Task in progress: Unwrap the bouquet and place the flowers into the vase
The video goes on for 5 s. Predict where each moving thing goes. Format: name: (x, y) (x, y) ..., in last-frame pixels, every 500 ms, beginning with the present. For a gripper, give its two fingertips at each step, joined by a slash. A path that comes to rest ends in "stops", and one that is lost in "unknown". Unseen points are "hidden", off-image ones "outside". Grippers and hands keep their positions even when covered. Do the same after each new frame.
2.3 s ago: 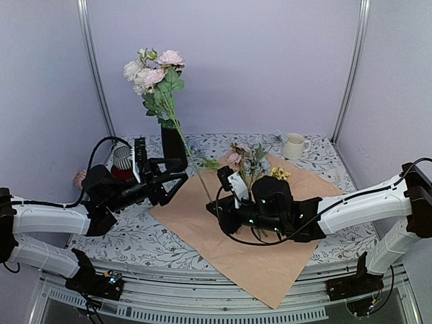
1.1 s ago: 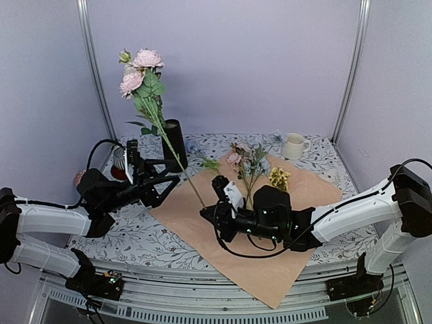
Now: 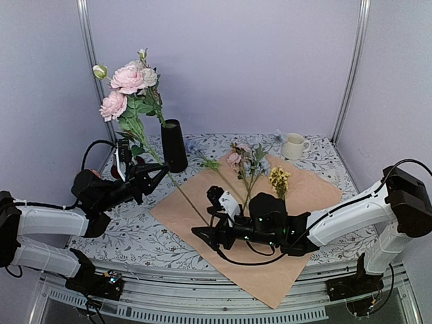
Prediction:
leafy pink peony stem: (135, 124) (141, 124) (141, 113) (138, 97) (133, 76) (120, 37) (124, 24) (134, 38) (153, 61) (167, 86) (173, 92)
robot's left gripper: (168, 165)/(168, 166) (170, 167)/(171, 167) (173, 156)/(173, 156) (163, 138)/(163, 138) (149, 115)/(149, 115) (139, 63)/(140, 63) (142, 52)/(143, 52) (148, 68)/(149, 68) (159, 95)/(160, 95) (156, 98)/(165, 98) (153, 100)/(167, 100)
robot's right gripper: (192, 231)/(207, 211) (221, 191)/(239, 175) (243, 177)/(263, 162) (249, 180)/(271, 166) (248, 183)/(269, 169) (247, 184)/(268, 170) stops

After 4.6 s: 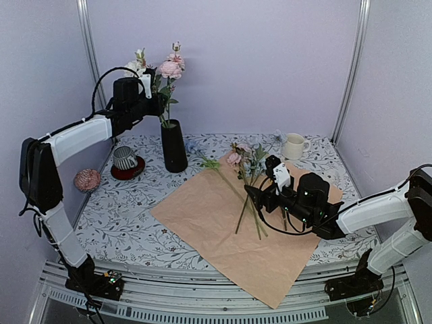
leafy pink peony stem: (169, 91) (175, 92) (180, 92) stops
robot's left gripper: (155, 98)/(166, 99) (149, 103)/(166, 102) (139, 106)/(162, 104) (148, 142)/(165, 145) (176, 162)/(191, 168) (177, 168)/(192, 175) (173, 165)/(188, 173) stops
robot's right gripper: (246, 186)/(266, 172) (245, 185)/(265, 171) (244, 187)/(264, 172) (241, 182)/(265, 170) (246, 179)/(270, 170) (250, 180)/(273, 176) (254, 186)/(275, 185) (253, 189)/(275, 189) (250, 193)/(270, 193) (249, 198)/(267, 197) (252, 202)/(268, 201)

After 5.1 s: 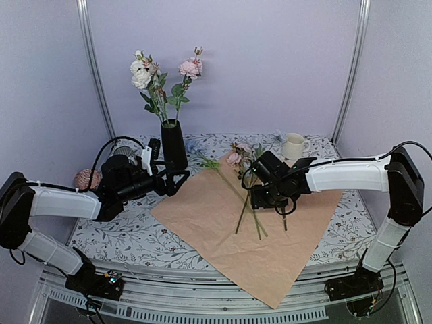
light blue flower stem: (256, 169) (256, 169) (256, 169) (256, 169) (256, 169) (255, 168) (258, 155) (264, 131) (257, 98) (246, 95) (231, 119)
robot's left gripper: (174, 165)/(189, 173) (175, 165)/(190, 174) (175, 166)/(190, 175) (174, 166)/(190, 175) (174, 166)/(190, 175) (174, 166)/(190, 175) (174, 166)/(190, 175) (174, 166)/(190, 175) (166, 154)/(182, 163) (171, 149)/(180, 156) (180, 146)/(186, 155)
robot's right gripper: (252, 202)/(268, 201) (253, 195)/(267, 196) (246, 199)/(259, 200) (242, 199)/(254, 201) (242, 199)/(251, 200) (243, 201)/(250, 202) (254, 199)/(255, 199) (263, 175)/(264, 175) (270, 150)/(271, 149) (249, 182)/(249, 181) (240, 197)/(241, 196)

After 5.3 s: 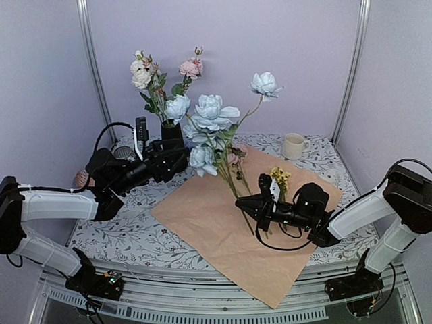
light blue flower stem: (221, 135) (219, 135) (231, 125) (235, 123) (230, 125) (229, 127) (220, 121) (184, 97) (138, 68) (136, 40) (153, 42)
robot's left gripper: (182, 141)/(189, 150) (192, 142)/(196, 148) (192, 160)/(195, 170) (218, 165)/(220, 173) (232, 169)/(234, 176) (239, 173)/(240, 176) (238, 175)/(238, 175) (194, 138)/(194, 138) (154, 101)/(154, 101) (148, 71)/(149, 71) (158, 72)/(158, 72)
robot's right gripper: (236, 203)/(237, 202) (234, 207)/(235, 205) (240, 195)/(241, 194) (240, 195)/(240, 194) (237, 199)/(238, 198) (235, 200)/(236, 199) (232, 207)/(240, 191) (239, 209)/(251, 185) (240, 202)/(256, 181) stops

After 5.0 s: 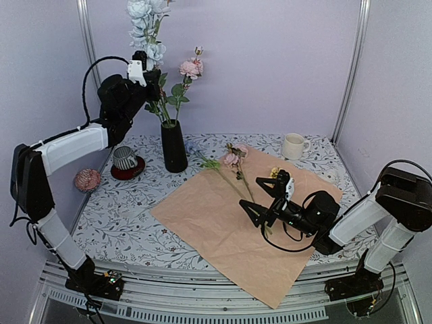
light blue flower stem: (153, 40) (163, 63) (172, 84) (175, 96) stops
robot's left gripper: (157, 72)/(158, 72) (165, 85)/(166, 85) (164, 105)/(173, 105) (161, 114)/(175, 114) (157, 128)/(173, 128) (154, 144)/(175, 144) (153, 160)/(174, 163) (153, 156)/(173, 160) (153, 157)/(172, 162) (154, 156)/(172, 163) (150, 153)/(169, 159)
robot's right gripper: (240, 202)/(256, 180) (240, 202)/(256, 180) (240, 202)/(256, 180) (240, 202)/(256, 180) (239, 200)/(255, 180) (233, 177)/(255, 169) (243, 185)/(269, 180) (241, 190)/(267, 188) (248, 201)/(258, 201) (253, 205)/(259, 204) (256, 207)/(261, 206)

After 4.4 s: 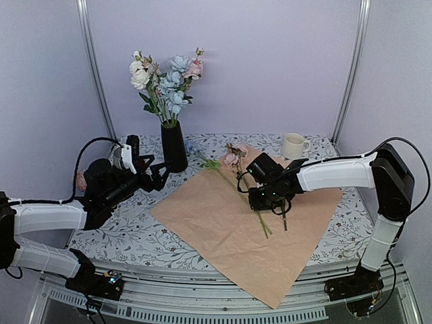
slender pink flower stem: (241, 172) (243, 172) (244, 172) (246, 171) (247, 157) (249, 141) (250, 126) (249, 125) (246, 126) (237, 125) (215, 112)
robot's right gripper: (253, 205)/(259, 204) (255, 206)/(260, 206) (255, 206)/(260, 205) (255, 203)/(256, 203) (262, 189)/(263, 189) (261, 175)/(261, 174) (262, 172)/(262, 172) (262, 171)/(263, 171) (260, 172)/(260, 172) (254, 174)/(255, 174) (237, 174)/(238, 174)

